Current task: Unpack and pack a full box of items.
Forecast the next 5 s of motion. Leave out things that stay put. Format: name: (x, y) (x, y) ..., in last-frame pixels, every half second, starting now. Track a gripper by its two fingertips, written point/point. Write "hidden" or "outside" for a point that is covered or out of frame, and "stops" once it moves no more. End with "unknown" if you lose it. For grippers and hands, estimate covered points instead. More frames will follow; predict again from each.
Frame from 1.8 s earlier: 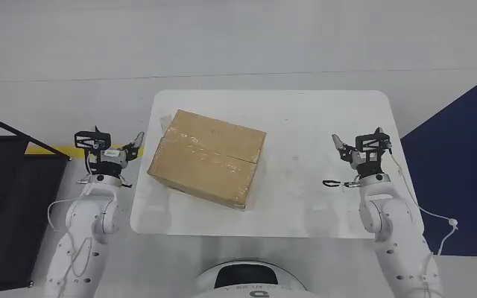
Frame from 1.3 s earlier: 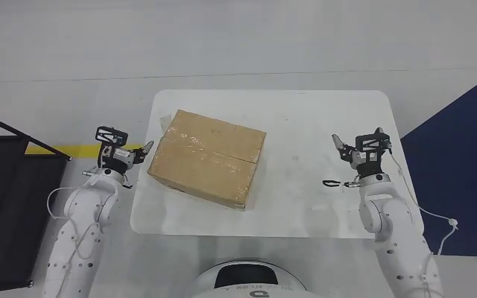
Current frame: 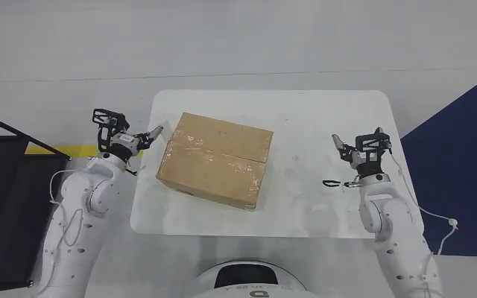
cardboard box: (215, 161) (218, 163) (218, 163) (217, 165) (216, 167) (214, 175) stops
robot's left gripper: (121, 117)/(163, 128) (141, 124)/(177, 141) (131, 123)/(165, 142) (143, 133)/(175, 156) (145, 131)/(173, 161) (153, 149)/(174, 183) (144, 138)/(166, 171) (111, 118)/(149, 135) (112, 118)/(150, 136) (114, 119)/(140, 139) (120, 119)/(142, 138)
robot's right gripper: (328, 137)/(376, 129) (328, 137)/(376, 129) (328, 137)/(376, 129) (328, 137)/(376, 129) (328, 137)/(376, 129) (328, 137)/(376, 129) (328, 137)/(376, 129) (328, 137)/(376, 129) (328, 137)/(376, 129) (311, 143)/(356, 133) (268, 176)/(298, 140)

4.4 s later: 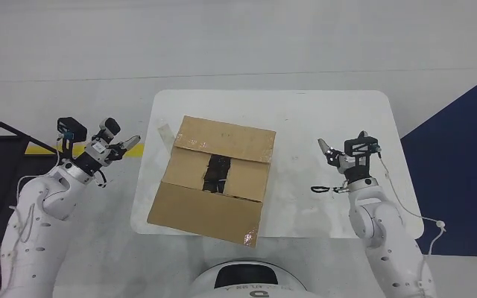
cardboard box: (214, 177) (214, 177) (214, 177) (216, 165) (216, 163) (216, 164) (216, 164) (215, 164) (213, 163) (208, 162) (206, 161)
robot's left gripper: (112, 119)/(140, 139) (120, 119)/(142, 138) (120, 119)/(142, 138) (120, 119)/(142, 138) (120, 119)/(142, 138) (120, 119)/(142, 138) (120, 119)/(142, 138) (120, 119)/(142, 138) (106, 115)/(128, 129) (93, 109)/(116, 130) (105, 113)/(141, 133)
robot's right gripper: (314, 142)/(360, 133) (284, 160)/(321, 132) (257, 166)/(288, 133) (268, 112)/(311, 89) (260, 103)/(297, 82) (264, 110)/(301, 85) (220, 170)/(232, 128) (199, 159)/(209, 132) (172, 156)/(178, 135) (165, 165)/(173, 139) (167, 135)/(182, 100)

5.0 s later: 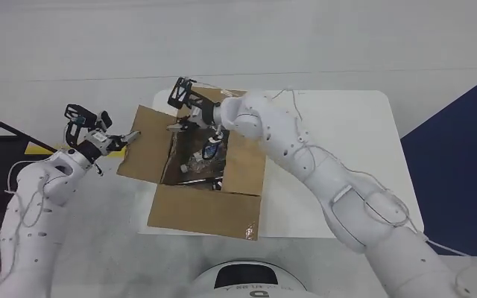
clear plastic bottle with blue label: (205, 157) (206, 157) (206, 157) (206, 157) (206, 157) hidden (206, 157) (206, 157) (206, 157) (206, 157) (196, 165)
robot's left gripper: (105, 113)/(141, 133) (121, 122)/(153, 145) (117, 82)/(155, 119) (196, 129)/(211, 169) (229, 111)/(249, 155) (261, 118)/(277, 163) (238, 87)/(269, 129) (90, 82)/(133, 106) (78, 84)/(117, 102) stops
robot's right gripper: (167, 135)/(182, 100) (245, 136)/(269, 102) (260, 147)/(283, 123) (277, 157)/(297, 134) (271, 167)/(289, 141) (330, 160)/(348, 142) (331, 150)/(349, 120) (281, 132)/(298, 98) (234, 171)/(247, 132) (220, 184)/(232, 151) (218, 178)/(225, 162)

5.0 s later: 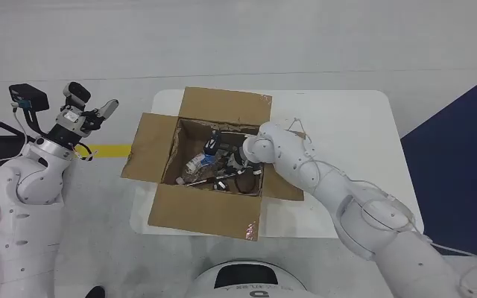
round metal flange: (220, 170) (212, 160) (261, 140) (308, 141) (336, 148) (341, 157) (344, 159) (350, 159) hidden hidden (350, 159)
robot's right gripper: (218, 178)/(225, 162) (217, 162)/(217, 161) (253, 139)/(254, 138) (339, 143)/(339, 143) (331, 150)/(331, 150) (342, 157)/(342, 157) (343, 157)/(348, 161) (330, 135)/(361, 139) (293, 135)/(329, 120) (236, 158)/(247, 129) (226, 183)/(226, 153)

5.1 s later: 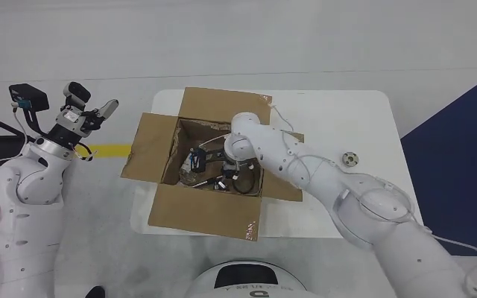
robot's right gripper: (224, 186)/(223, 156) (221, 186)/(219, 168) (217, 164)/(217, 163) (221, 177)/(219, 166) (222, 186)/(218, 171) (222, 183)/(220, 173) (212, 173)/(212, 173) (212, 168)/(212, 168) (212, 178)/(209, 154) (213, 187)/(209, 168) (212, 189)/(209, 170)

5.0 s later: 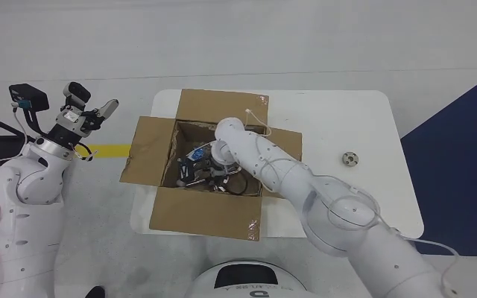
cardboard box: (212, 162) (212, 162) (215, 159) (217, 154) (217, 150) (218, 148) (218, 148) (218, 148) (218, 148) (212, 151) (207, 154)
clear plastic bottle with blue label: (194, 162) (194, 162) (197, 154) (199, 145) (202, 140) (204, 136) (204, 136) (204, 136) (204, 136) (198, 142) (194, 151)
shiny metal rod: (210, 178) (210, 178) (214, 170) (214, 162) (218, 164) (223, 166) (223, 166) (223, 166) (223, 166) (220, 171) (216, 173)
small metal fitting: (219, 187) (219, 187) (221, 183) (219, 177) (217, 174) (215, 171) (215, 171) (215, 171) (215, 171) (213, 175) (211, 178)
robot's right gripper: (212, 189)/(209, 171) (214, 189)/(211, 173) (220, 174)/(220, 173) (215, 163)/(215, 162) (207, 157)/(206, 156) (222, 154)/(222, 153) (220, 157)/(223, 141) (202, 162)/(215, 119) (190, 152)/(197, 126) (187, 175)/(187, 154) (203, 186)/(198, 153)

